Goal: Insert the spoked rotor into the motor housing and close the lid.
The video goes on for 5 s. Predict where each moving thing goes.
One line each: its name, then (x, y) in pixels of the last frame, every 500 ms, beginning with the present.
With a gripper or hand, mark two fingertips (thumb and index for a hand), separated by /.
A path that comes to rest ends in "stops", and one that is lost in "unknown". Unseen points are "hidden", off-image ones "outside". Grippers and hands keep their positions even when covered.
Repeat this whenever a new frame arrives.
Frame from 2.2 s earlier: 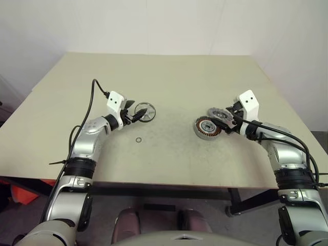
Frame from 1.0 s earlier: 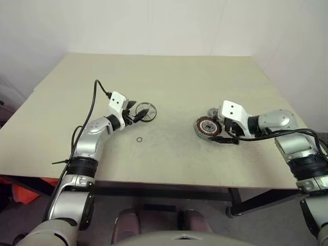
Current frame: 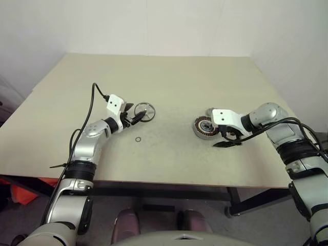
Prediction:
motor housing with copper coils: (207, 128) (207, 128) (207, 128) (208, 128) (210, 128) (199, 129) (188, 130) (183, 130) (183, 128) (185, 119) (186, 110)
grey ribbed motor lid: (219, 115) (219, 115) (219, 115) (220, 115) (220, 115) (209, 115) (198, 116) (193, 117) (193, 117) hidden (192, 97)
left gripper: (147, 110)/(134, 104) (146, 112)/(134, 105) (145, 113)/(133, 105) (145, 113)/(133, 106) (145, 113)/(133, 106) (145, 113)/(133, 106) (144, 113)/(132, 106) (144, 113)/(132, 106) (136, 113)/(124, 106) (125, 113)/(113, 106) (129, 112)/(117, 106)
right gripper: (213, 146)/(212, 126) (211, 147)/(210, 127) (210, 148)/(208, 128) (210, 145)/(208, 129) (211, 139)/(209, 129) (200, 141)/(199, 130) (189, 143)/(187, 131) (184, 145)/(182, 130) (171, 136)/(174, 118) (153, 125)/(161, 106) (160, 130)/(168, 111)
human hand: outside outside outside outside (319, 92)/(314, 91) (308, 96)/(304, 96) (300, 97)/(295, 98) (247, 92)/(244, 92) (183, 94)/(180, 92) (186, 96)/(181, 94) (248, 93)/(242, 92)

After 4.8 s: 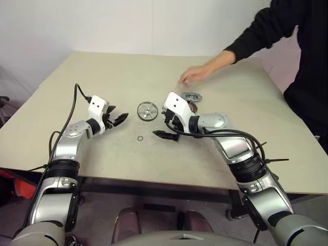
motor housing with copper coils: (186, 110) (186, 110) (184, 110) (184, 110) (186, 110) (188, 111) (191, 111) (191, 118) (190, 124) (189, 126) (187, 127)
grey ribbed motor lid: (192, 97) (192, 97) (191, 97) (191, 97) (191, 97) (192, 97) (193, 98) (192, 104) (190, 109) (188, 110) (186, 110)
left gripper: (129, 113)/(116, 106) (130, 112)/(118, 106) (132, 113)/(120, 106) (133, 114)/(120, 107) stops
right gripper: (152, 132)/(161, 113) (171, 127)/(178, 109) (187, 120)/(188, 106) (183, 123)/(183, 108) (182, 123)/(182, 109) (185, 122)/(184, 110) (188, 120)/(186, 110) (191, 129)/(189, 117) (192, 137)/(190, 125) (180, 137)/(181, 123) (159, 135)/(166, 118)
human hand: (184, 83)/(179, 82) (311, 104)/(304, 101) outside outside (327, 93)/(324, 91) (327, 93)/(324, 91) (327, 93)/(324, 92) outside outside outside outside

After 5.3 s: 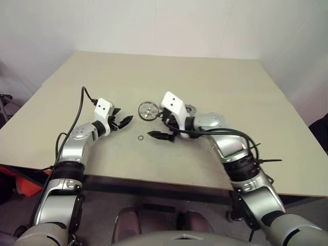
small dark ring washer: (141, 138) (140, 138) (140, 138) (140, 138) (140, 138) (140, 138) (140, 138) (141, 137) (153, 120) (178, 117) (186, 121)
left gripper: (133, 115)/(121, 109) (131, 115)/(119, 108) (129, 125)/(118, 116) (143, 137)/(135, 126) (147, 144)/(139, 130) (147, 144)/(141, 133) (147, 142)/(142, 134) (146, 139)/(142, 134) (156, 121)/(153, 117) (180, 118)/(177, 114) (188, 123)/(185, 118)
right gripper: (147, 133)/(156, 115) (139, 145)/(147, 127) (150, 126)/(159, 109) (185, 109)/(200, 95) (194, 106)/(210, 93) (195, 105)/(211, 92) (196, 103)/(211, 90) (196, 102)/(211, 89) (199, 102)/(214, 89) (208, 101)/(221, 90) (212, 101)/(225, 90)

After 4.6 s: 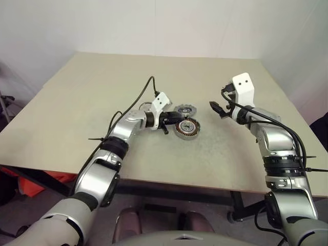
small dark ring washer: (183, 117) (187, 122) (188, 127) stops
left gripper: (185, 119)/(182, 114) (189, 124)/(186, 119) (190, 129)/(188, 124) (190, 123)/(182, 112) (171, 118)/(163, 109) (153, 114)/(144, 107) (151, 115)/(142, 108) (149, 116)/(140, 109) stops
right gripper: (210, 101)/(223, 90) (212, 101)/(225, 90) (212, 100)/(225, 89) (209, 100)/(223, 90) (195, 116)/(207, 104) (182, 131)/(191, 118) (180, 131)/(188, 120) (182, 129)/(187, 121) (185, 127)/(189, 121) (185, 126)/(189, 120) (183, 126)/(190, 118)

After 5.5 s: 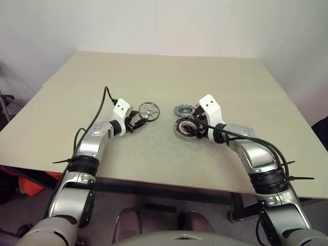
left gripper: (148, 118)/(139, 112) (148, 118)/(139, 112) (148, 118)/(139, 112) (148, 118)/(139, 112) (148, 119)/(139, 112) (149, 121)/(140, 113) (149, 121)/(140, 114) (149, 121)/(140, 114) (149, 122)/(140, 114) (138, 113)/(129, 111) (148, 113)/(140, 115)
right gripper: (182, 127)/(192, 115) (186, 124)/(190, 118) (186, 124)/(189, 120) (186, 123)/(189, 119) (186, 122)/(188, 119) (185, 124)/(188, 120) (185, 126)/(188, 121) (187, 121)/(189, 118) (187, 119)/(189, 116) (189, 116)/(192, 113) (191, 113)/(193, 110)

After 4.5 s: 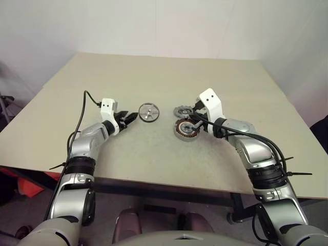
motor housing with copper coils: (187, 129) (187, 129) (189, 130) (190, 130) (191, 131) stops
grey ribbed motor lid: (185, 112) (185, 112) (187, 112) (188, 112) (190, 113) stops
small dark ring washer: (187, 127) (187, 127) (189, 128) (190, 128) (192, 129) (194, 129) (194, 129) (193, 129) (193, 129) hidden hidden
spoked metal rotor: (149, 112) (148, 113) (154, 112) (159, 112) (161, 112) (166, 113) (167, 112) (167, 110) (185, 115) (193, 122) (193, 124)
left gripper: (138, 113)/(129, 111) (148, 113)/(140, 115) (150, 114)/(147, 115) (150, 115)/(148, 116) (153, 115)/(150, 115) (160, 111)/(157, 112) (160, 110)/(158, 112) (159, 109)/(157, 111) (177, 112)/(174, 115) (185, 118)/(182, 121) (186, 120)/(183, 122)
right gripper: (189, 116)/(192, 113) (191, 113)/(193, 110) (194, 109)/(197, 107) (199, 108)/(201, 106) (199, 108)/(201, 106) (199, 108)/(201, 106) (199, 108)/(201, 106) (207, 107)/(210, 104) (234, 106)/(236, 104) (240, 109)/(242, 107) (239, 110)/(242, 108)

